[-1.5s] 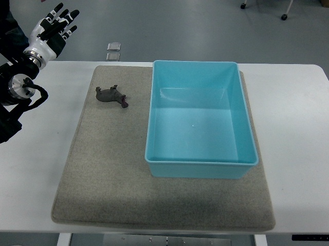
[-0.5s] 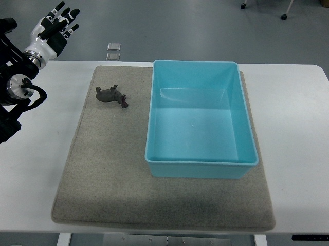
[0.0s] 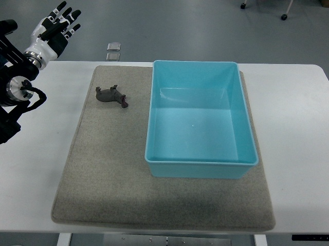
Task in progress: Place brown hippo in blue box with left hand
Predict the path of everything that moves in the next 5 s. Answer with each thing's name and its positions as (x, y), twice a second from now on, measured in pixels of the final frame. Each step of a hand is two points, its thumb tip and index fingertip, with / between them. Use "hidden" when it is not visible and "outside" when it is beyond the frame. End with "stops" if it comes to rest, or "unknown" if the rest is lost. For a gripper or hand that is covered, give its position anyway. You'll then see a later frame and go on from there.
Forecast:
brown toy hippo: (112, 96) (112, 96) (112, 96) (112, 96) (112, 96) (112, 96) (112, 96) (112, 96) (110, 97) (111, 88) (112, 77)
black and white robot hand: (80, 12)/(65, 3) (90, 27)/(82, 7) (100, 43)/(99, 11) (108, 60)/(112, 20) (101, 85)/(112, 49) (99, 95)/(112, 63) (102, 98)/(115, 72) (105, 100)/(117, 79) (107, 101)/(117, 85) (108, 92)/(117, 78) (108, 81)/(116, 68)

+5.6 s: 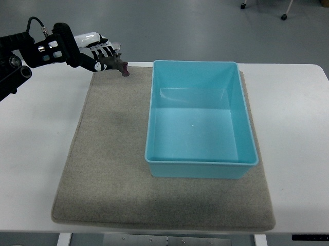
brown toy hippo: (113, 64) (141, 84) (168, 105) (195, 125) (191, 129) (188, 129) stops
black and white robot hand: (109, 68)/(115, 56) (136, 87)/(144, 76) (164, 107)/(173, 97) (191, 126)/(201, 117) (190, 126)/(211, 106) (191, 98)/(211, 63) (160, 35)/(154, 2) (123, 22)/(107, 7) (94, 19)/(76, 10) (84, 21)/(66, 16) (86, 19)/(70, 14)

